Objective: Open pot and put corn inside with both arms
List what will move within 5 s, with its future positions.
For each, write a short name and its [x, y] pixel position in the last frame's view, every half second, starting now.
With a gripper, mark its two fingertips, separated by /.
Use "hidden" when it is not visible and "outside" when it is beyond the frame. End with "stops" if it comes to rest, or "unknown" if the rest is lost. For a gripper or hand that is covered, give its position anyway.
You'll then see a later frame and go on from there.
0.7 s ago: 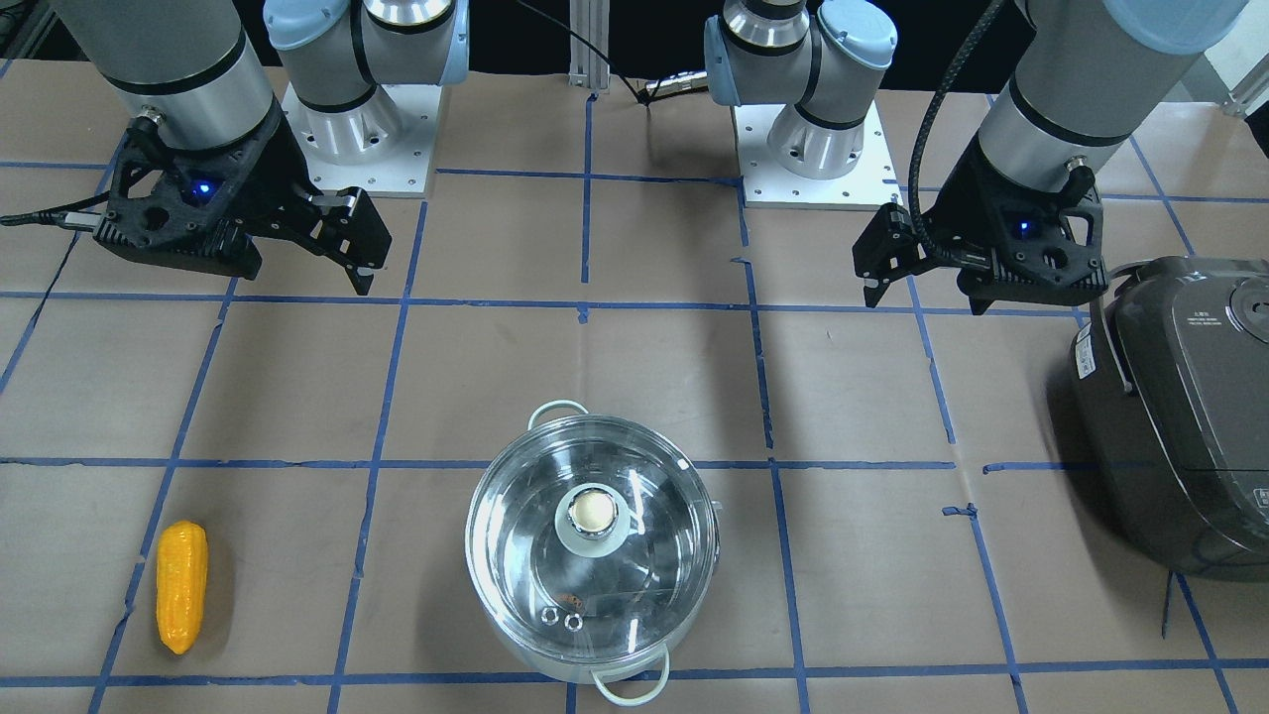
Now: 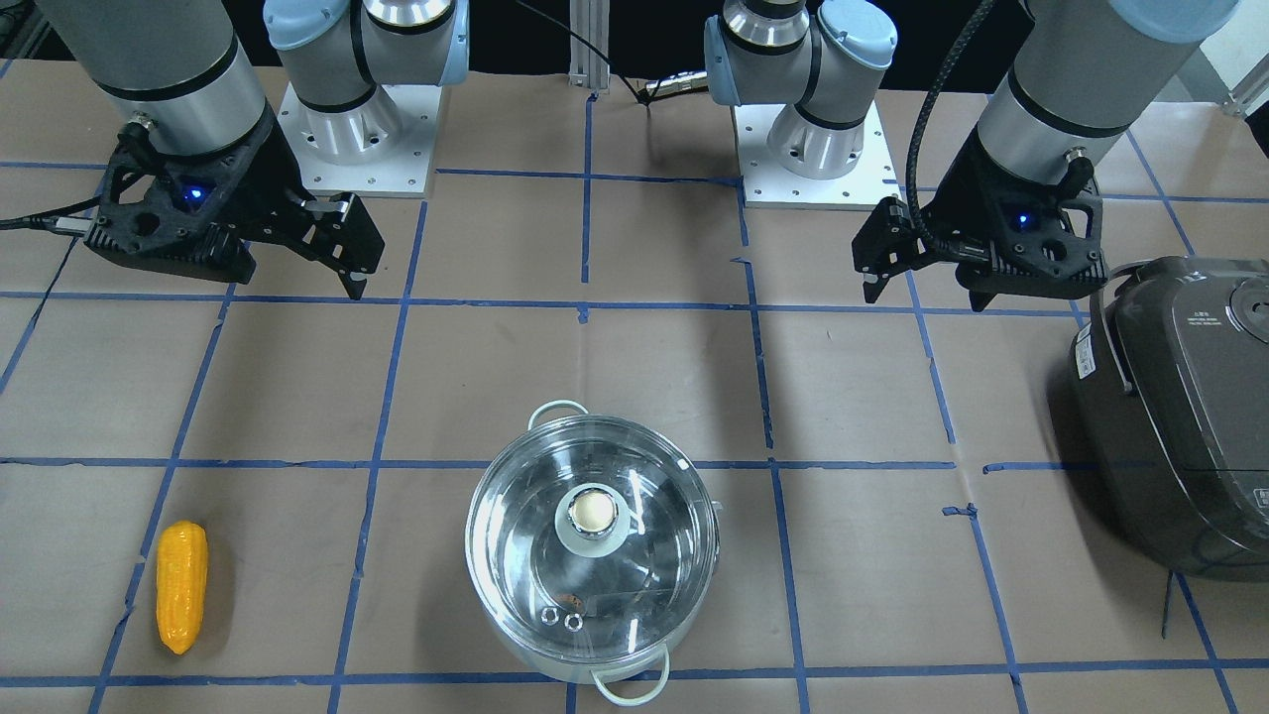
yellow corn cob: [180, 587] [180, 587] [180, 587] [180, 587] [170, 588] [154, 588] [141, 584] [166, 524] [187, 488] [204, 488] [377, 518]
glass pot lid: [591, 537] [591, 537] [591, 537] [591, 537] [591, 537] [591, 537] [592, 537] [600, 537] [610, 526] [622, 496] [783, 517]
robot's left gripper: [966, 306]/[869, 298] [935, 333]/[838, 324] [744, 409]/[648, 395] [631, 479]/[536, 463] [628, 496]/[535, 480] [634, 509]/[542, 493] [639, 535]/[547, 520] [640, 537]/[550, 522] [636, 512]/[586, 505] [653, 481]/[601, 474] [849, 428]/[791, 422]
robot's right gripper: [357, 294]/[256, 280] [263, 348]/[155, 334] [190, 493]/[92, 490] [219, 584]/[131, 594] [230, 575]/[152, 583] [203, 588]/[164, 591] [180, 580]/[138, 582] [205, 508]/[159, 509] [226, 483]/[179, 484] [245, 482]/[199, 484] [379, 496]/[333, 498]

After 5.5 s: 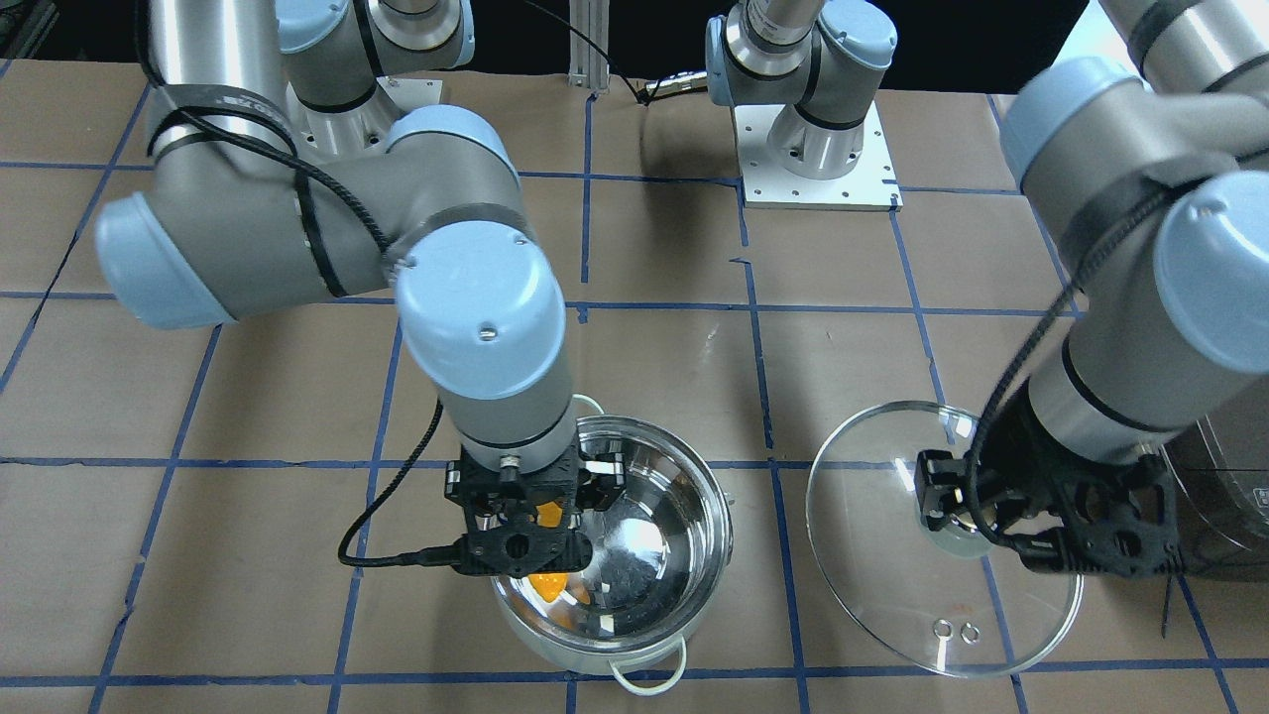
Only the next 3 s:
yellow corn cob: [549, 547] [600, 572] [608, 566] [610, 555] [612, 544] stops
glass pot lid: [944, 537] [932, 588] [921, 598] [911, 601] [901, 604] stops
robot's left gripper: [984, 521]/[929, 519] [973, 583]/[927, 584] [950, 616]/[907, 618] [938, 596]/[893, 598] [984, 551]/[901, 553] [1009, 406]/[916, 405] [972, 312]/[882, 310]
robot's right gripper: [572, 516]/[528, 518] [628, 547]/[587, 550] [630, 539]/[593, 542] [650, 531]/[575, 538] [586, 428]/[488, 432] [402, 282]/[295, 274] [389, 255]/[294, 246]

